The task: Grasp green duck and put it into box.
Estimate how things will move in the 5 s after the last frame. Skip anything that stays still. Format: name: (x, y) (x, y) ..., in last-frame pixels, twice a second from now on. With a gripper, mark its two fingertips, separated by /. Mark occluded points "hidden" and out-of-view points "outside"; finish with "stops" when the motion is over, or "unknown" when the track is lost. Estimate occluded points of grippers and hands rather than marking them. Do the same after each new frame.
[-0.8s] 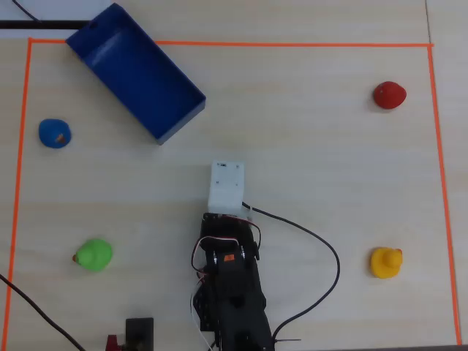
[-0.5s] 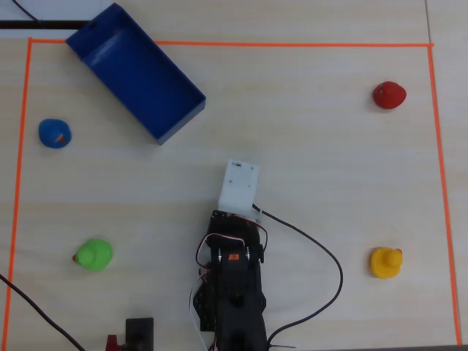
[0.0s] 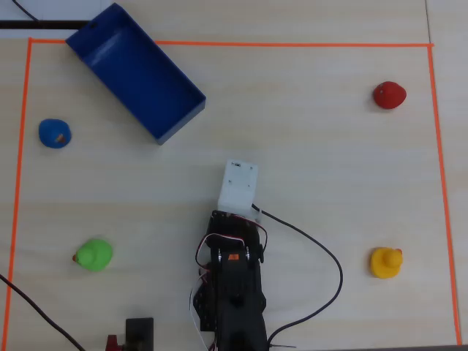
green duck: (94, 254) (94, 254) (94, 254) (94, 254) (94, 254) hidden hidden hidden hidden hidden (142, 90)
gripper: (230, 217)/(229, 217) (232, 217)/(231, 217) (237, 218)/(236, 217) (246, 188)/(237, 184) (143, 207)/(102, 209) (98, 235)/(59, 249) (104, 248)/(67, 262) (104, 249)/(69, 261) (104, 253)/(72, 264) (99, 255)/(89, 258) (101, 167)/(95, 166)

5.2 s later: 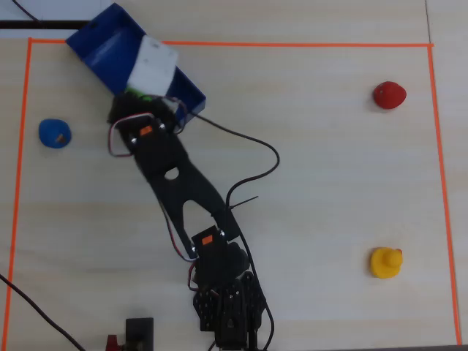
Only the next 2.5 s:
green duck: (142, 90) (165, 78) (149, 74) (153, 70) stops
gripper: (141, 97)/(136, 94) (153, 97)/(149, 94) (160, 90)/(126, 72) (189, 110)/(189, 110) (214, 174)/(214, 174) (221, 217)/(221, 217)

